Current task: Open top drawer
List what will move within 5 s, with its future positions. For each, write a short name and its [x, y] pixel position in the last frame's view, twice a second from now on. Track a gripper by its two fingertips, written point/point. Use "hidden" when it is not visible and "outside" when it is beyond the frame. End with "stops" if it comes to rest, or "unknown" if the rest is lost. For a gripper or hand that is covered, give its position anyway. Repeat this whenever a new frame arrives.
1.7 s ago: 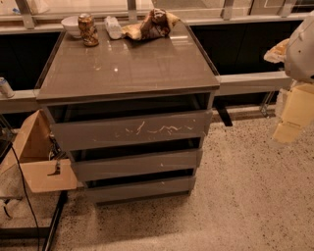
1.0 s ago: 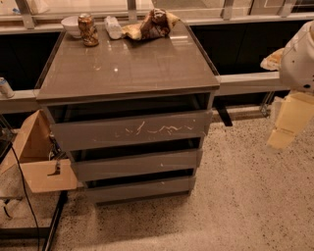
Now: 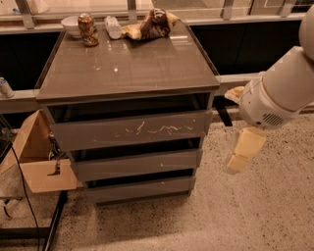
gripper with yellow fingers: [230, 172]/[226, 96] [211, 172]/[208, 99] [191, 172]/[190, 102] [188, 171]/[187, 103] [182, 167]/[178, 103] [176, 163]/[171, 103] [171, 160]/[166, 104] [168, 157]/[162, 105] [164, 155]/[159, 106] [160, 153]/[156, 105] [158, 151]/[154, 104]

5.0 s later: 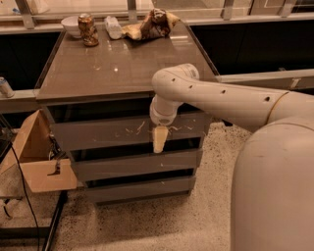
gripper with yellow fingers: [158, 151]/[154, 104] [158, 153]/[154, 106] [159, 154]/[155, 107] [161, 155]/[156, 108] [162, 156]/[158, 109] [166, 155]/[160, 105] [171, 154]/[163, 101] [170, 155]/[162, 102] [167, 155]/[160, 102] [165, 154]/[159, 101] [161, 152]/[156, 101]

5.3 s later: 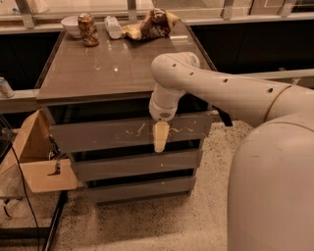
grey scratched drawer: [132, 127] [132, 127] [132, 127] [132, 128] [132, 129] [132, 130] [132, 132] [132, 133] [132, 135] [133, 137] [133, 139]
gripper with yellow fingers: [159, 151]/[154, 102] [159, 154]/[155, 105] [160, 157]/[155, 107] [160, 160]/[156, 109] [162, 161]/[157, 111] [163, 163]/[158, 113] [165, 165]/[159, 115] [168, 167]/[161, 117] [170, 170]/[163, 119] [172, 171]/[164, 121] [174, 172]/[165, 124]

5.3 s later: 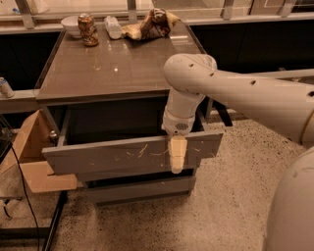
gripper with yellow fingers: [176, 172]/[165, 125] [168, 155]/[161, 126] [160, 137]/[157, 126] [159, 129]/[157, 123] [159, 127]/[157, 122] [159, 128]/[157, 123] [157, 130]/[156, 125] [156, 132]/[155, 127] [155, 133]/[154, 128] stops

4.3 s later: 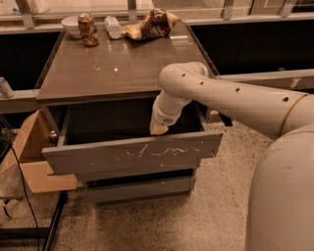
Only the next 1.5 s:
grey scratched drawer: [133, 141] [133, 141] [133, 149] [134, 156]
gripper with yellow fingers: [155, 134]/[153, 129] [155, 134]/[153, 129] [158, 142]/[154, 117] [160, 150]/[154, 106]

